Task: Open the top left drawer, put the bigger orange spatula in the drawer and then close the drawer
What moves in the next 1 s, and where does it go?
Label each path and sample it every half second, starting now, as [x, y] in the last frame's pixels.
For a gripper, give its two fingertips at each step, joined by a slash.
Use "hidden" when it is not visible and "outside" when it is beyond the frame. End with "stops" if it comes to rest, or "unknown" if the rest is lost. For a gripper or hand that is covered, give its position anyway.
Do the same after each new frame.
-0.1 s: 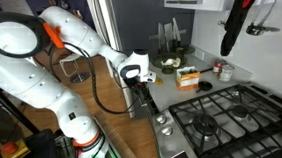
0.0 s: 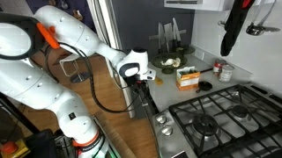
gripper: [146, 98]/[139, 90] [146, 89]/[139, 82] [144, 87]/[137, 80]

